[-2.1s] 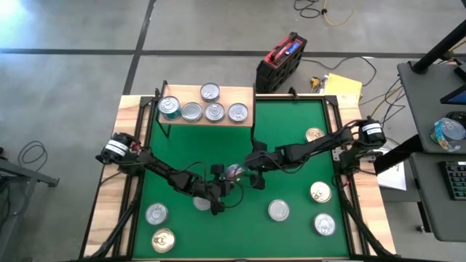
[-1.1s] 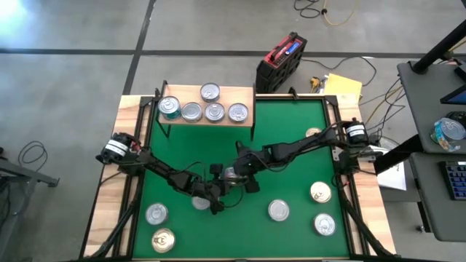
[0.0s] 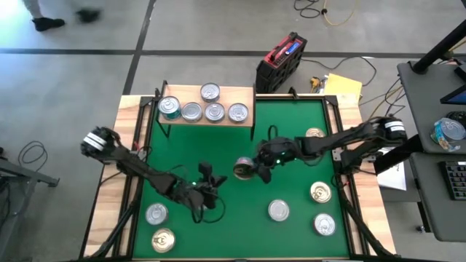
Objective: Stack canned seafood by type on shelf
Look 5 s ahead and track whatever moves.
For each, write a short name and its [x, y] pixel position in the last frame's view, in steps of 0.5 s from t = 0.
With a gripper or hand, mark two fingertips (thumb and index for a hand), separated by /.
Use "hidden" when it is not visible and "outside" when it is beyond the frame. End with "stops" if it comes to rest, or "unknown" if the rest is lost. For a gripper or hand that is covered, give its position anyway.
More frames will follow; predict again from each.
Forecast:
gold-lidded can with pink label: [244, 168] [245, 159] [245, 146] [244, 145] [243, 144] [242, 145] [242, 146] [241, 146] [236, 145] [229, 149] [224, 160]
robot's left gripper: [227, 178]/[227, 178] [214, 168]/[214, 168] [216, 150]/[217, 153] [232, 150]/[232, 157] [235, 149]/[235, 152] [236, 148]/[236, 148] [237, 148]/[236, 148] [235, 147]/[235, 148] [231, 148]/[232, 150] [221, 147]/[224, 154] [215, 158]/[218, 167]
robot's right gripper: [246, 171]/[247, 165] [249, 158]/[248, 157] [248, 140]/[247, 141] [247, 146]/[246, 148] [246, 145]/[245, 146] [246, 145]/[245, 147] [245, 146]/[245, 147] [245, 144]/[244, 146] [245, 145]/[245, 146] [250, 148]/[247, 144] [257, 163]/[253, 152]

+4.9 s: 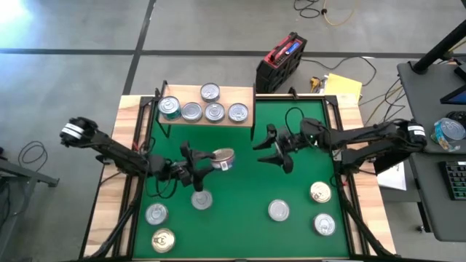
gold-lidded can with pink label: [223, 159] [227, 161] [229, 159] [230, 157] [230, 156] [233, 146] [239, 119] [242, 91] [239, 87] [239, 87] [245, 87]
human hand: outside outside outside outside outside outside outside outside [277, 255]/[297, 241] [280, 257]/[299, 241] [284, 256]/[307, 242]
robot's left gripper: [215, 156]/[218, 165] [219, 159]/[221, 169] [222, 153]/[224, 161] [223, 153]/[225, 162] [223, 152]/[225, 161] [220, 144]/[225, 156] [211, 131]/[218, 142] [204, 125]/[211, 135] [198, 126]/[206, 138] [193, 125]/[200, 137] [193, 125]/[201, 137]
robot's right gripper: [257, 159]/[253, 149] [254, 163]/[253, 150] [244, 160]/[242, 145] [238, 166]/[235, 148] [236, 163]/[233, 150] [237, 158]/[235, 149] [243, 122]/[243, 114] [247, 95]/[246, 86] [243, 91]/[241, 84] [243, 90]/[241, 84] [253, 92]/[249, 86]

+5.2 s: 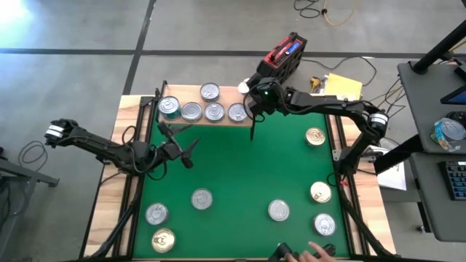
gold-lidded can with pink label: [248, 87] [248, 88] [247, 89] [246, 90] [246, 91] [245, 92] [244, 93] [241, 94] stops
human hand: [286, 255]/[309, 242] [283, 256]/[305, 244] [283, 256]/[305, 243] [282, 256]/[306, 242] [282, 256]/[307, 241] [282, 256]/[312, 241] [286, 256]/[316, 243] [300, 257]/[324, 247] [309, 258]/[330, 250] outside outside
robot's left gripper: [193, 125]/[201, 137] [193, 125]/[201, 137] [193, 125]/[201, 137] [193, 125]/[201, 137] [193, 125]/[201, 137] [193, 126]/[201, 137] [193, 126]/[201, 138] [193, 126]/[201, 138] [193, 126]/[201, 138] [199, 134]/[204, 147] [209, 159]/[211, 173]
robot's right gripper: [254, 92]/[250, 86] [254, 92]/[249, 87] [253, 93]/[248, 87] [253, 93]/[248, 87] [253, 93]/[248, 87] [254, 94]/[248, 87] [256, 93]/[248, 84] [257, 92]/[249, 82] [265, 80]/[266, 68] [258, 114]/[263, 105] [251, 145]/[256, 136]

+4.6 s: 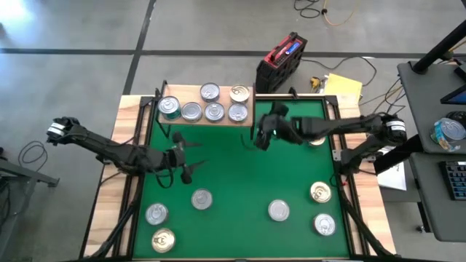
silver-lidded can with red and white label: [157, 213] [157, 213] hidden hidden hidden hidden hidden hidden [170, 211] [181, 207] [191, 204]
robot's left gripper: [204, 145]/[207, 158] [210, 166]/[211, 180] [207, 193]/[208, 208] [202, 198]/[203, 212] [193, 206]/[193, 212] [164, 212]/[164, 212] [161, 211]/[161, 211] [164, 212]/[164, 212] [174, 211]/[174, 211] [189, 207]/[189, 207] [198, 200]/[198, 200]
robot's right gripper: [255, 125]/[260, 116] [250, 154]/[255, 145] [250, 177]/[253, 166] stops

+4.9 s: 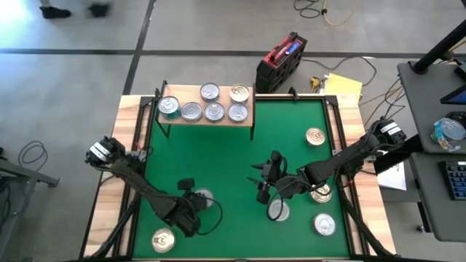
silver-lidded can with red and white label: [193, 203] [185, 207] [189, 208] [198, 206] [203, 203] [199, 203] [199, 201] [201, 200] stops
silver pull-tab can: [203, 198] [203, 198] [206, 196] [212, 191] [216, 188] stops
robot's left gripper: [200, 199]/[200, 199] [185, 215]/[185, 215] [187, 216]/[187, 216] [205, 209]/[205, 209] [202, 206]/[202, 206] [190, 200]/[190, 200] [190, 203]/[190, 203] [193, 206]/[193, 206] stops
robot's right gripper: [247, 177]/[251, 167] [247, 177]/[251, 167] [247, 177]/[251, 167] [247, 177]/[250, 167] [247, 189]/[250, 181] [233, 202]/[237, 196] [216, 215]/[221, 208] [210, 210]/[216, 201] [207, 204]/[215, 193] [204, 203]/[211, 191] [203, 207]/[209, 194]

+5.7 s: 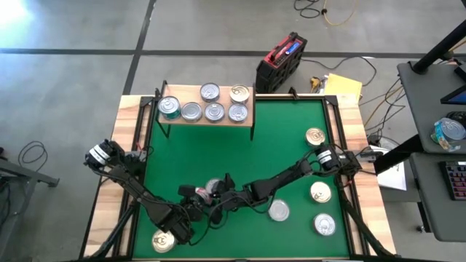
silver-lidded can with red and white label: [202, 196] [203, 194] [213, 191] [221, 187] [225, 184] [229, 159] [233, 151] [233, 150] [232, 149] stops
robot's left gripper: [197, 206]/[197, 206] [195, 212]/[195, 212] [193, 214]/[193, 214] [201, 226]/[201, 226] [213, 220]/[213, 220] [213, 188]/[213, 188] [212, 147]/[212, 148] [218, 137]/[217, 151] [225, 137]/[222, 153] [228, 140]/[226, 151] [226, 140]/[224, 146]
robot's right gripper: [203, 202]/[207, 195] [205, 199]/[207, 194] [217, 197]/[220, 191] [228, 192]/[229, 186] [232, 190]/[232, 183] [234, 170]/[235, 163] [240, 157]/[241, 150] [240, 157]/[240, 150] stops

